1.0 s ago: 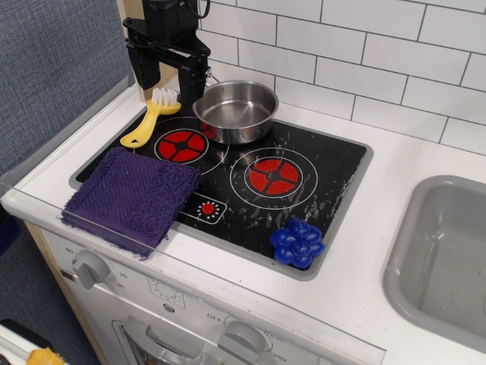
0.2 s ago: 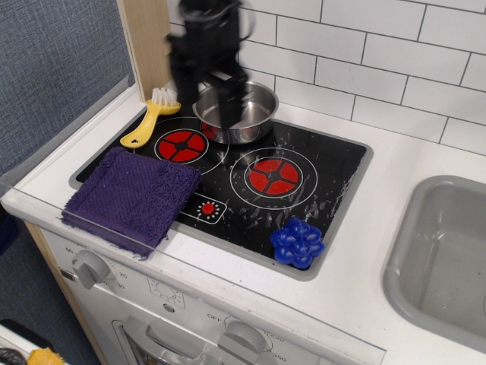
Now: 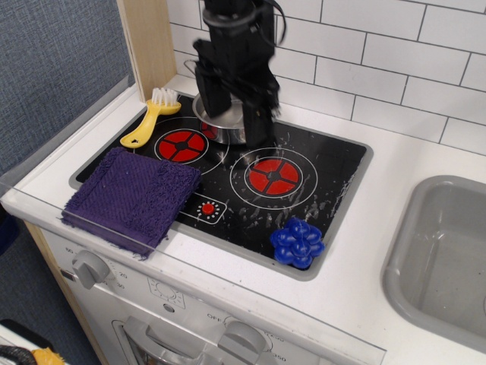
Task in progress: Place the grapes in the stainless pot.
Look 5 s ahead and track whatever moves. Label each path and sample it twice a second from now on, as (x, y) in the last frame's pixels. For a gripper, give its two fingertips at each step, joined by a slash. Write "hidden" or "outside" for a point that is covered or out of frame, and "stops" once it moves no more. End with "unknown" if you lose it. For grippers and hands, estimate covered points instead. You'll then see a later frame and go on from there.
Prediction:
blue toy grapes: (297, 243) (297, 243) (297, 243) (298, 239) (299, 235) (294, 163) (267, 94) (243, 93) (233, 115) stops
black robot gripper: (216, 115)/(257, 145) (264, 178)/(302, 219) (279, 211)/(314, 255) (283, 213)/(316, 250) (288, 215)/(319, 246) (281, 147)/(315, 169) (254, 84)/(287, 98) (229, 82)/(262, 95) (215, 95)/(254, 109) (212, 102)/(253, 120) (213, 86)/(257, 103)

